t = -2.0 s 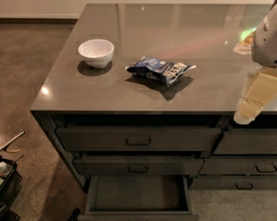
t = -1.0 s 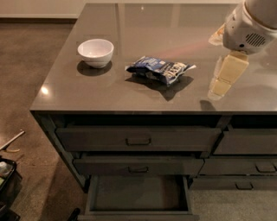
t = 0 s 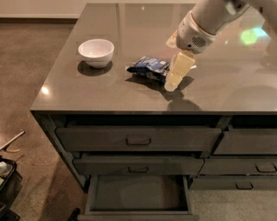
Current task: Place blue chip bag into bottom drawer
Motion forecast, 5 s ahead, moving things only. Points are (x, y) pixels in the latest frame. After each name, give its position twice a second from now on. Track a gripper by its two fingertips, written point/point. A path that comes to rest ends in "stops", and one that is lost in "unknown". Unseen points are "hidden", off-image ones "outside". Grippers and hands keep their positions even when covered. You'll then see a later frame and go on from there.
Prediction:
blue chip bag: (159, 70) (159, 70) (159, 71) (159, 72) (157, 75) (155, 78) (155, 80) (157, 81) (160, 83) (170, 109) (180, 136)
robot gripper: (169, 88)/(168, 44) (157, 94)/(154, 53) (158, 101)/(154, 62) (158, 105)/(155, 68) (155, 98)/(153, 74) (154, 92)/(151, 80) (155, 92)/(151, 83) (156, 92)/(153, 84) (159, 94)/(157, 85) (168, 116)/(168, 106) (177, 139)/(179, 128)

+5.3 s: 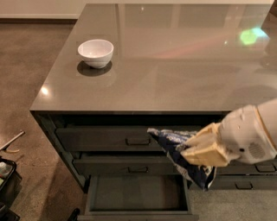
blue chip bag: (187, 153) (177, 163) (173, 169) (177, 175) (182, 181) (185, 182) (186, 180) (188, 183) (185, 189) (182, 193) (180, 195)
robot gripper: (183, 154)/(187, 143) (174, 164)/(178, 154) (169, 170)/(172, 160) (173, 175)/(177, 166) (178, 180)/(181, 173) (180, 181)/(184, 175) (181, 178)/(185, 174) (182, 180)/(186, 177) (179, 185)/(182, 182) (175, 189)/(178, 186) (174, 191)/(177, 187)

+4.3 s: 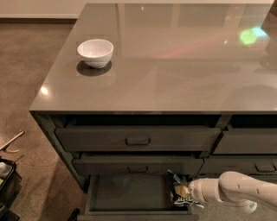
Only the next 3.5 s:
blue chip bag: (182, 193) (180, 194) (178, 196) (175, 197) (171, 198) (169, 199) (170, 199) (167, 199)
robot gripper: (175, 189)/(179, 185) (174, 190)/(177, 187) (173, 192)/(176, 188) (168, 193)/(171, 190) (164, 194)/(167, 191) (161, 195)/(164, 192) (158, 196)/(162, 192) (155, 197)/(160, 191)

